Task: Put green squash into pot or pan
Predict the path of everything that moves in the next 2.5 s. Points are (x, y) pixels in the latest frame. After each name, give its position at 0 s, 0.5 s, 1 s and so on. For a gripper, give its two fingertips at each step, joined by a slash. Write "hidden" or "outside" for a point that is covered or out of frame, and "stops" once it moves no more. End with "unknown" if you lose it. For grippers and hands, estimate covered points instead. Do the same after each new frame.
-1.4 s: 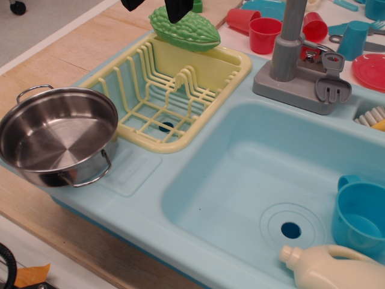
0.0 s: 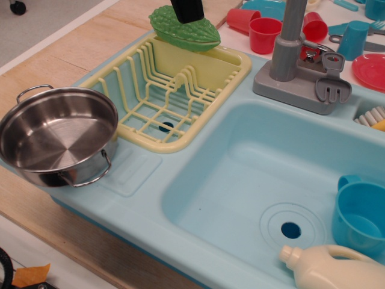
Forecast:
green bumpy squash: (184, 29) (184, 29) (180, 26) (179, 23) (175, 17) (147, 5)
black robot gripper: (192, 21)/(182, 0) (188, 23)/(184, 2) (185, 31)/(189, 12) (185, 39)/(185, 15) (184, 34)/(180, 8) (165, 25)/(158, 0)

